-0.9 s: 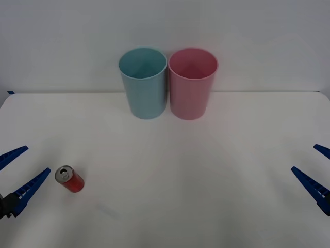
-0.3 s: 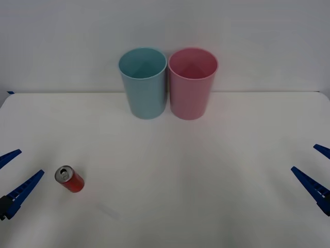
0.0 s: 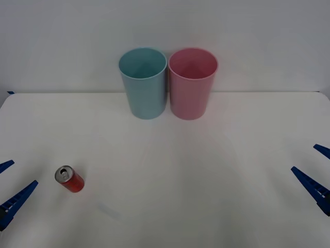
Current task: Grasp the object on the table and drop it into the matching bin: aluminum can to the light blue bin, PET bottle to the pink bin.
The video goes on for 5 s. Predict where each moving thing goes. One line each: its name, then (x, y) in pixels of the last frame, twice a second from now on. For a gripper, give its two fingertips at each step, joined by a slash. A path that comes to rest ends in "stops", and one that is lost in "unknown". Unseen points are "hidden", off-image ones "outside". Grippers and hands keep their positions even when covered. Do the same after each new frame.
robot's left gripper: (34, 182)/(13, 163) (31, 205)/(6, 185) (37, 214)/(11, 197) (48, 213)/(22, 199) (61, 207)/(35, 195) (74, 197)/(47, 186) (80, 186)/(54, 175) (87, 180)/(61, 169) (90, 177)/(64, 167) (82, 174)/(74, 170) (76, 172)/(74, 171)

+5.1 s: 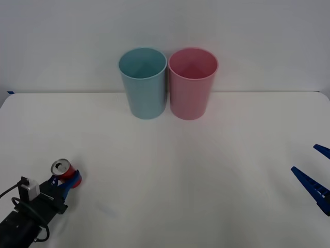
red aluminum can: (67, 174) (51, 153) (46, 121) (49, 80) (74, 48) (104, 30) (126, 24) (134, 24) hidden hidden hidden
robot's left gripper: (74, 169)/(72, 168) (60, 149)/(58, 148) (56, 117)/(54, 116) (55, 76)/(53, 75) (84, 43)/(83, 42) (115, 25)/(113, 25) (135, 20)/(133, 20) (145, 23)/(136, 20) (154, 25)/(129, 18) (147, 27)/(123, 20) (121, 41)/(97, 34)

